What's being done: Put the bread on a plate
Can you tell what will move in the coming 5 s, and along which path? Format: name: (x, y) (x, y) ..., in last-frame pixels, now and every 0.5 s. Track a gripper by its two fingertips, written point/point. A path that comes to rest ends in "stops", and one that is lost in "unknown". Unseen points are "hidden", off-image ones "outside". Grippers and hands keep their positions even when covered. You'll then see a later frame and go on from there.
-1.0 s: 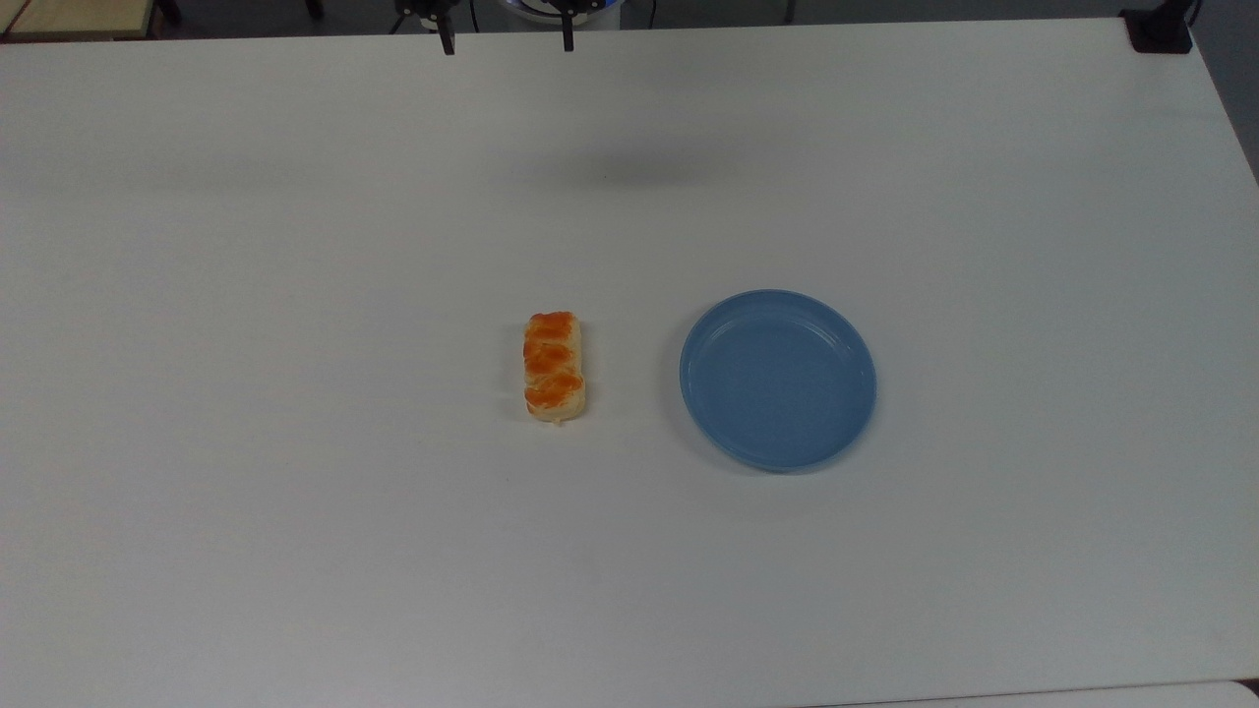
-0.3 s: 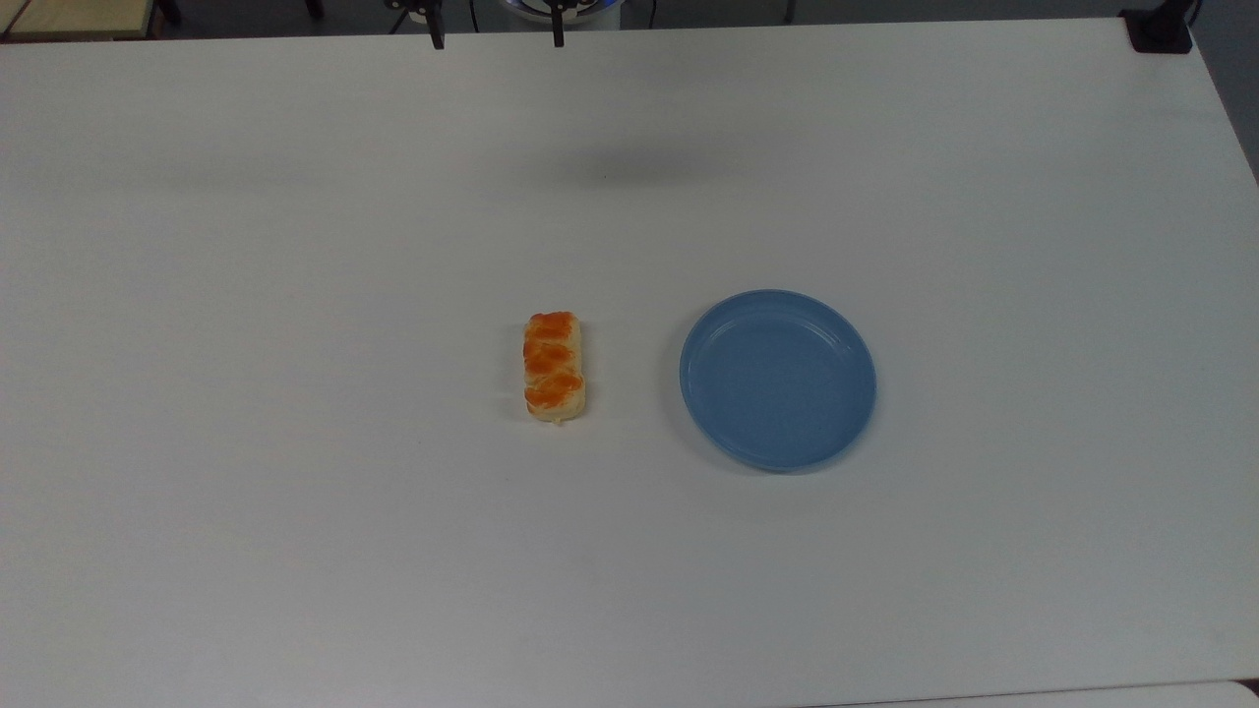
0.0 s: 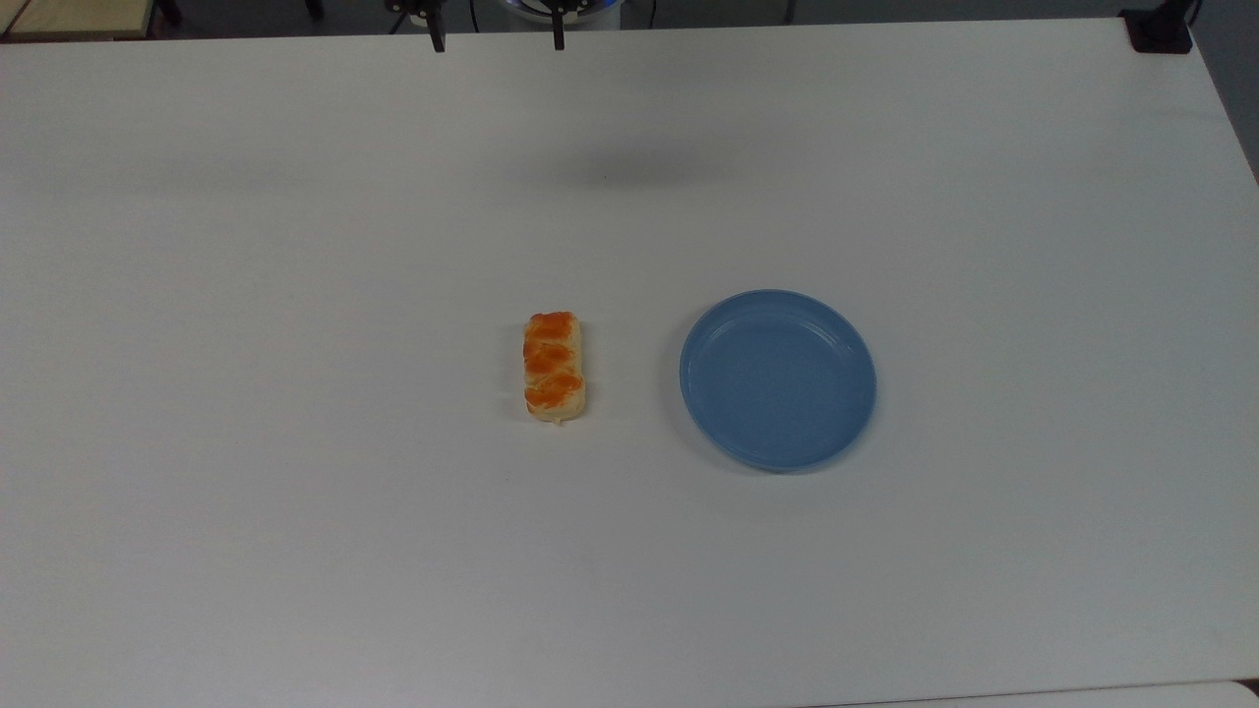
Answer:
toasted bread loaf: (555, 366) (555, 366) (555, 366) (555, 366) (555, 366) (555, 366) (548, 369) (584, 371) (691, 350) (750, 345) (768, 365)
gripper: (446, 44)/(554, 42) (451, 96)/(558, 94) (467, 164)/(573, 163) (538, 297)/(631, 297) (508, 324)/(597, 323) (501, 354)/(587, 352) (521, 374)/(568, 373) (558, 375)/(594, 378) (669, 349)/(709, 352) (727, 346)/(775, 344) (734, 367)/(819, 363)

